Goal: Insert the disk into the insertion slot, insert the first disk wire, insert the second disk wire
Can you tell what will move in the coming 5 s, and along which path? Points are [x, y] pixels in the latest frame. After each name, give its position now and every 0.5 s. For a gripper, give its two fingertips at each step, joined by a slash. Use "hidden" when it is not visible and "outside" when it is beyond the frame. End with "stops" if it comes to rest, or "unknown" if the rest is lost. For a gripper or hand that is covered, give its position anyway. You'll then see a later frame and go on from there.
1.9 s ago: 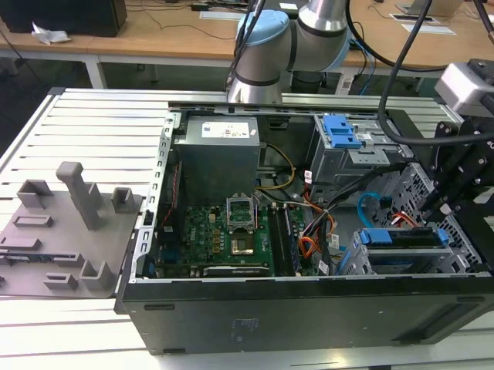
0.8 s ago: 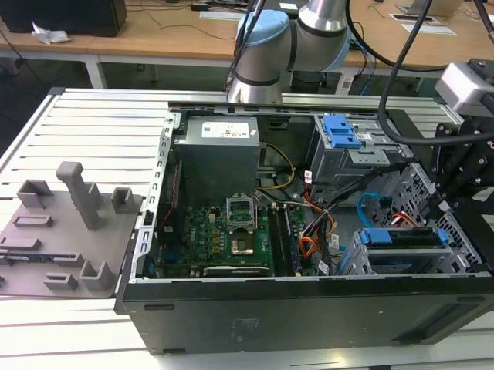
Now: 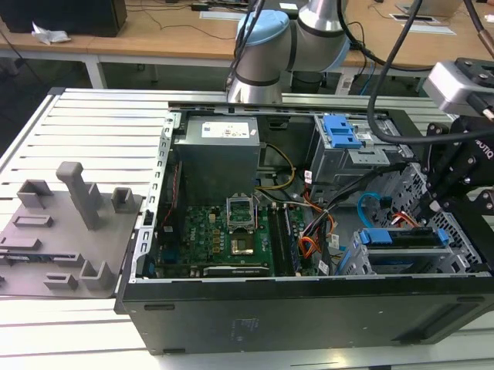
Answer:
gripper: [424, 209]/[424, 209] [410, 209]/[410, 210] [403, 210]/[403, 210] [403, 210]/[403, 210] [403, 210]/[403, 210] [400, 203]/[407, 217] [397, 195]/[405, 212] [386, 183]/[394, 198] [383, 185]/[392, 200] [382, 187]/[392, 202] [380, 189]/[390, 204]

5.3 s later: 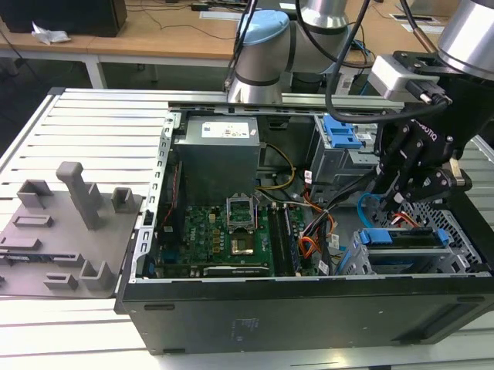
blue SATA cable with black connector: [370, 207] [370, 206] [370, 206] [370, 206] [371, 209] [372, 212] [374, 214] [375, 215] [376, 215] [377, 214] [380, 214]
gripper: [381, 190]/[391, 204] [384, 195]/[387, 199] [384, 195]/[387, 199] [384, 196]/[387, 200] [387, 201]/[389, 204] [391, 208]/[394, 212] [394, 214]/[397, 218] stops

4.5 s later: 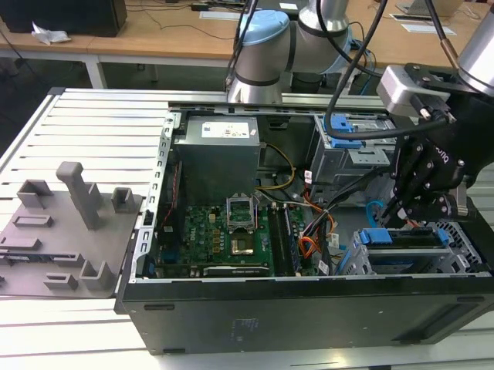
blue SATA cable with black connector: [377, 214] [380, 214] [383, 213] stops
gripper: [393, 214]/[395, 219] [394, 214]/[396, 218] [403, 214]/[404, 218] [409, 214]/[411, 218] [409, 216]/[411, 220] [408, 218]/[409, 223] [409, 219]/[411, 223] [410, 220]/[411, 224] [409, 221]/[411, 225] [408, 223]/[410, 227] [408, 219]/[412, 228]

